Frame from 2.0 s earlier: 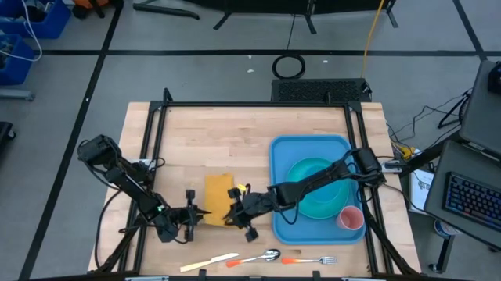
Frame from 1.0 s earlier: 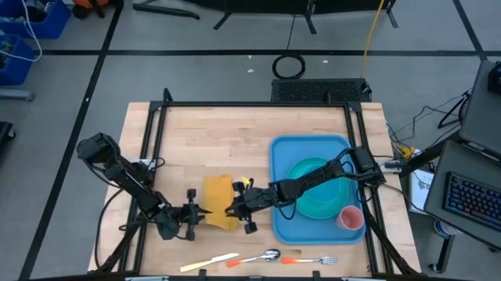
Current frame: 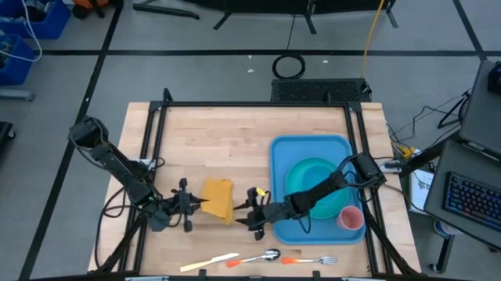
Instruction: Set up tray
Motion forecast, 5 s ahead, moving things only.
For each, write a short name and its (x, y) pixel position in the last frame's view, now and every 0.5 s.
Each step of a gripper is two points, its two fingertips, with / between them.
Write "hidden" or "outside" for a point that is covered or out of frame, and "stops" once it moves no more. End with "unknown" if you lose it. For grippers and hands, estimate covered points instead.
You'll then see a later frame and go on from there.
yellow cloth napkin: (218, 199) (218, 197) (219, 198) (218, 200) (216, 202) (216, 203) (216, 203) (218, 204) (221, 203) (226, 168) (235, 139)
robot's left gripper: (210, 201)/(210, 202) (211, 202)/(211, 202) (211, 205)/(211, 205) (210, 208)/(210, 208) (209, 212)/(209, 213) (209, 213)/(209, 213) (210, 213)/(210, 213) (210, 212)/(210, 213) (210, 206)/(210, 211) stops
robot's right gripper: (235, 219)/(234, 208) (232, 214)/(232, 202) (230, 212)/(231, 199) (231, 210)/(233, 198) (231, 209)/(233, 198) (229, 217)/(229, 205) (226, 222)/(225, 211) (224, 220)/(224, 219) (224, 202)/(224, 202) (231, 169)/(231, 168) (238, 141)/(238, 141)

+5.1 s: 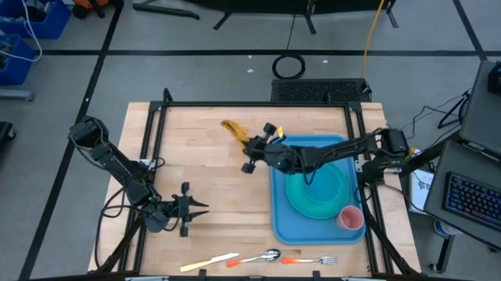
yellow cloth napkin: (237, 134) (254, 126) (273, 125) (283, 129) (287, 130) (298, 127) (312, 125) (321, 126) (328, 125) (330, 130) (314, 140)
robot's right gripper: (240, 137)/(240, 137) (254, 123)/(254, 123) (278, 122)/(278, 122) (288, 127)/(288, 127) (292, 130)/(292, 130) (301, 124)/(301, 124) (312, 123)/(312, 123) (320, 124)/(320, 124) (330, 123)/(330, 123) (330, 129)/(330, 129) (314, 136)/(314, 136)

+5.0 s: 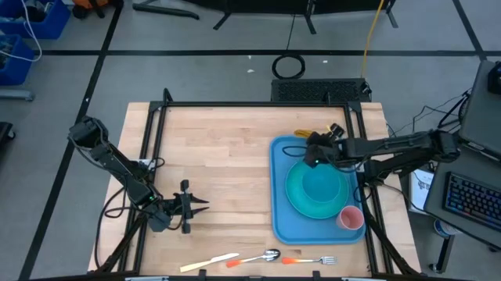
yellow cloth napkin: (314, 140) (306, 144) (301, 147) (300, 148) (299, 149) (299, 150) (300, 149) (300, 149) (302, 150) (308, 151) (312, 151)
robot's right gripper: (314, 136)/(314, 136) (305, 139)/(305, 139) (295, 147)/(296, 146) (290, 148)/(294, 143) (286, 145)/(290, 139) (302, 133)/(303, 132) (311, 139)/(311, 139) (310, 142)/(310, 142) (315, 145)/(315, 145) (326, 148)/(326, 148) (312, 138)/(312, 138)

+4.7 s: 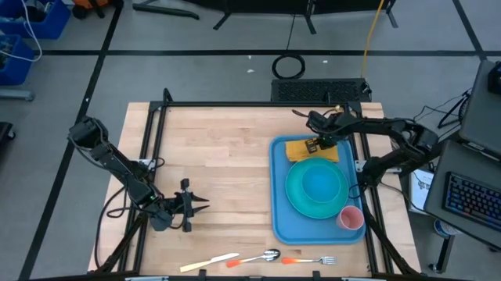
robot's right gripper: (324, 144)/(324, 144) (306, 142)/(306, 142) (298, 149)/(298, 149) (294, 151)/(294, 151) (291, 145)/(291, 145) (292, 155)/(292, 155) (290, 149)/(290, 149) (292, 145)/(292, 145) (290, 154)/(290, 154) (291, 155)/(291, 155) (283, 143)/(284, 143)

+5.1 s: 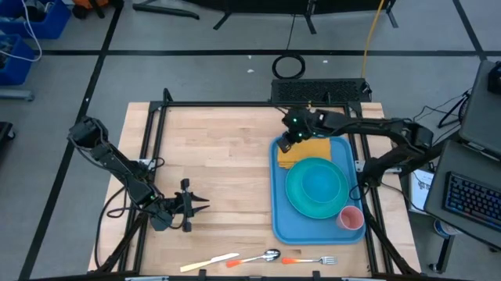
robot's left gripper: (210, 201)/(210, 206) (211, 193)/(212, 198) (216, 179)/(217, 183) (222, 173)/(224, 176) (226, 183)/(226, 187) (223, 201)/(222, 205) stops
robot's right gripper: (279, 139)/(280, 138) (265, 135)/(265, 135) (268, 148)/(268, 148) (268, 154)/(268, 154) (269, 158)/(269, 158) (269, 159)/(269, 159) (270, 185)/(270, 185) (280, 211)/(279, 208) (292, 230)/(291, 222) (308, 257)/(308, 249) (311, 268)/(311, 260)

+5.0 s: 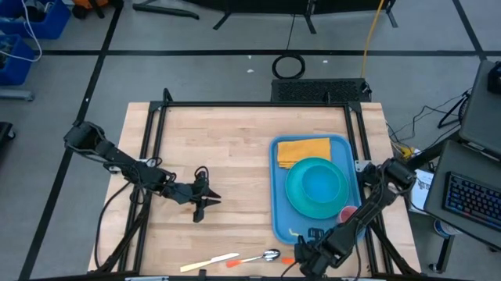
fork with orange handle: (309, 260) (309, 260) (309, 260) (309, 260) (309, 259) (309, 259) (309, 257) (310, 252) (312, 230) (312, 201) (311, 172)
robot's right gripper: (311, 268)/(311, 260) (314, 266)/(314, 258) (313, 269)/(313, 261) (313, 266)/(313, 262) (313, 267)/(313, 266) (312, 264)/(312, 264) (312, 265)/(312, 265) (311, 258)/(311, 258) (315, 234)/(315, 234) (313, 203)/(313, 203) (310, 173)/(310, 173)

